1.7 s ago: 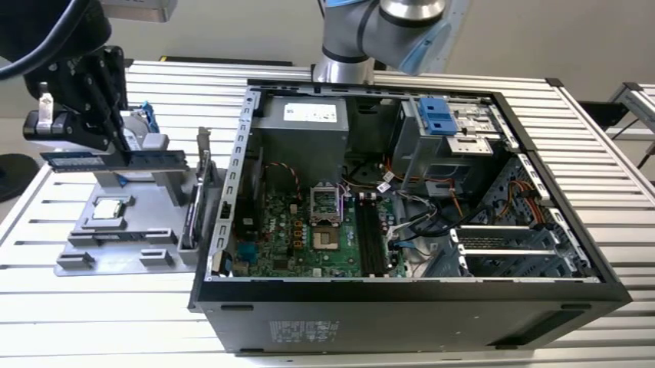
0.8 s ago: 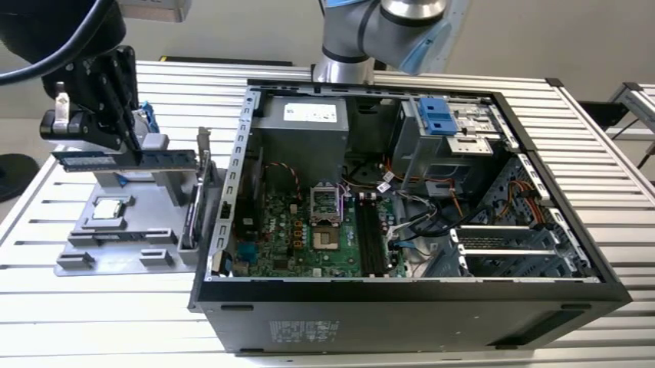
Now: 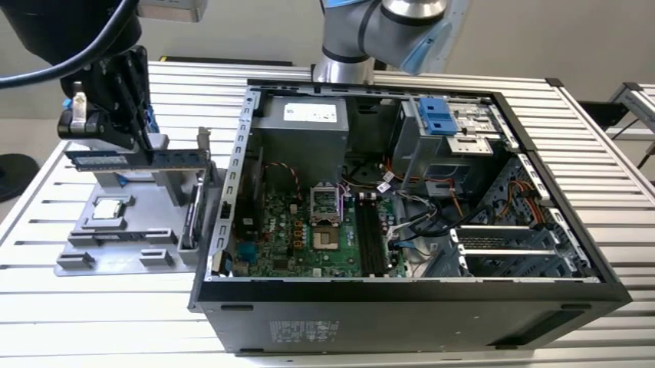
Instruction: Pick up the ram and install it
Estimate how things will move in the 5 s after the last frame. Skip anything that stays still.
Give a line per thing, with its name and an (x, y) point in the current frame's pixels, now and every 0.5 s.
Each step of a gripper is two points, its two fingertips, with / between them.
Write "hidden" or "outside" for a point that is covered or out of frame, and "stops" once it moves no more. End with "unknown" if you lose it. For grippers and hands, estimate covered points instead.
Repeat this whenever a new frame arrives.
RAM stick: (136, 160) (142, 160) (148, 160) (155, 159) (161, 159) (167, 159) (173, 159) (179, 159) (185, 159) (191, 158) (197, 158)
gripper: (142, 161)/(142, 161) (148, 160)/(148, 160) (154, 160)/(154, 160) (160, 160)/(160, 160) (167, 159)/(167, 159) (173, 159)/(173, 159) (178, 159)/(178, 159) (184, 159)/(184, 159) (190, 159)/(190, 159) (196, 159)/(196, 159) (203, 159)/(203, 159)

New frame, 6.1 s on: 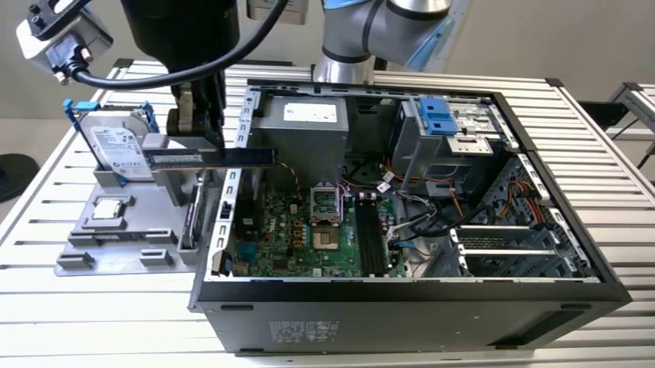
RAM stick: (211, 158) (217, 158) (222, 158) (228, 158) (234, 158) (240, 158) (247, 158) (253, 158) (259, 158) (264, 158) (270, 158)
gripper: (216, 159)/(216, 159) (221, 159)/(221, 159) (227, 159)/(227, 159) (233, 159)/(233, 159) (238, 159)/(238, 159) (244, 159)/(244, 159) (251, 159)/(251, 159) (257, 159)/(257, 159) (262, 159)/(262, 159) (267, 159)/(267, 159) (273, 160)/(273, 160)

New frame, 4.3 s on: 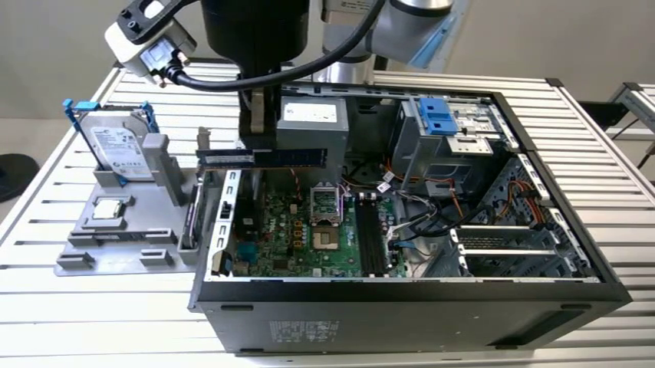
RAM stick: (262, 158) (268, 158) (274, 159) (279, 159) (284, 159) (289, 159) (295, 159) (301, 159) (306, 159) (311, 159) (316, 159)
gripper: (265, 159)/(265, 159) (271, 160)/(271, 160) (276, 160)/(276, 160) (281, 160)/(281, 160) (287, 160)/(287, 160) (292, 160)/(292, 160) (298, 160)/(298, 160) (303, 160)/(303, 160) (309, 160)/(309, 160) (314, 160)/(314, 160) (320, 160)/(320, 160)

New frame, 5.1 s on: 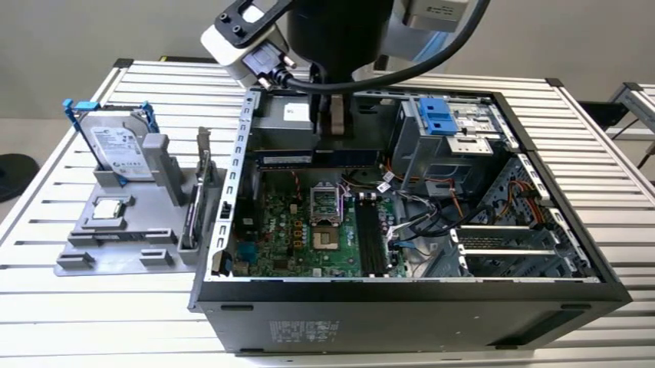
RAM stick: (317, 159) (323, 159) (328, 159) (334, 159) (340, 159) (346, 159) (350, 159) (353, 159) (356, 159) stops
gripper: (321, 160)/(321, 160) (326, 160)/(326, 160) (332, 160)/(332, 160) (338, 160)/(338, 160) (343, 160)/(343, 160) (349, 161)/(349, 161) (354, 161)/(354, 161) (357, 161)/(357, 161) stops

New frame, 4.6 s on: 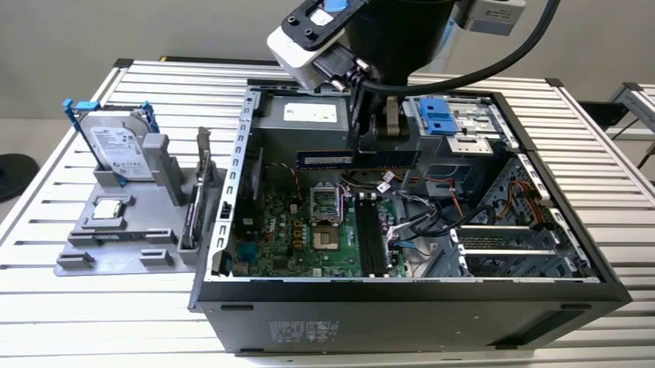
RAM stick: (358, 159) (358, 159) (358, 159) (357, 158) (357, 154) (357, 149) (357, 143) (357, 136) (358, 132) stops
gripper: (361, 161)/(361, 161) (361, 161)/(361, 161) (361, 161)/(361, 161) (361, 159)/(361, 159) (360, 156)/(360, 156) (359, 150)/(359, 150) (359, 144)/(359, 144) (358, 137)/(358, 137) (360, 132)/(360, 132) (363, 131)/(363, 131) (365, 131)/(365, 131)

